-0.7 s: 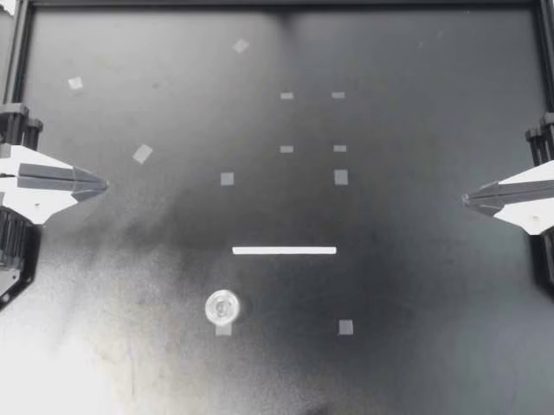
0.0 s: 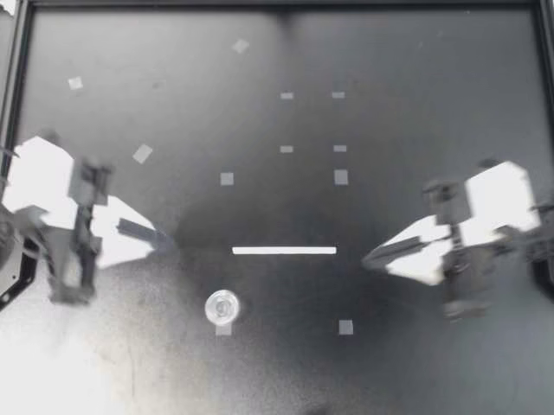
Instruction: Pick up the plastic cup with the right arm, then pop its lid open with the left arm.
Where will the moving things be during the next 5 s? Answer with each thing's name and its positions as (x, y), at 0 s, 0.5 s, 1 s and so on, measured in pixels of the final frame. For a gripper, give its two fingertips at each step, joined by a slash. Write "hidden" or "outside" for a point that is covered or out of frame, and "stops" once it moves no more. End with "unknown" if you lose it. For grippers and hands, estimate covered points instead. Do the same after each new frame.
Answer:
clear plastic cup: (222, 308) (222, 308) (222, 308) (222, 308) (222, 308) (222, 308) (223, 307) (225, 307) (222, 305) (240, 300) (253, 287)
clear plastic lid: (222, 308) (222, 308) (222, 308) (222, 308) (222, 308) (222, 308) (220, 307) (215, 307) (212, 305) (230, 301) (246, 288)
robot's left gripper: (164, 246)/(164, 246) (201, 298)/(201, 298) (206, 305)/(206, 305) (204, 305)/(204, 305) (203, 305)/(203, 305) (202, 304)/(202, 304) (203, 304)/(203, 304) (203, 304)/(203, 304) (202, 304)/(202, 304) (192, 298)/(192, 298) (154, 236)/(154, 236)
robot's right gripper: (370, 266)/(368, 253) (281, 310)/(282, 262) (264, 324)/(266, 274) (251, 326)/(253, 277) (245, 328)/(247, 279) (237, 331)/(239, 282) (236, 331)/(239, 282) (230, 328)/(234, 280) (230, 320)/(232, 287) (246, 314)/(248, 287) (277, 297)/(272, 271)

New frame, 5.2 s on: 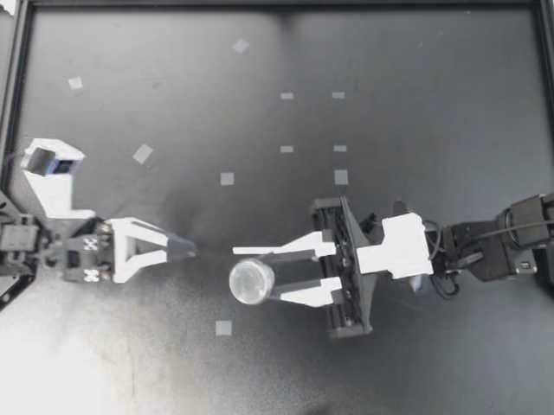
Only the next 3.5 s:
clear plastic cup: (253, 280) (247, 267) (237, 269) (251, 259) (255, 262) (255, 266) stops
clear plastic lid: (248, 282) (242, 268) (228, 281) hidden hidden hidden hidden hidden
robot's left gripper: (179, 247)/(178, 247) (202, 259)/(187, 269) (205, 259)/(190, 269) (200, 250)/(183, 278) (204, 234)/(200, 295) (208, 237)/(204, 298) stops
robot's right gripper: (266, 291)/(262, 265) (259, 277)/(256, 250) (243, 279)/(241, 254) (263, 270)/(262, 249) (268, 274)/(265, 254) stops

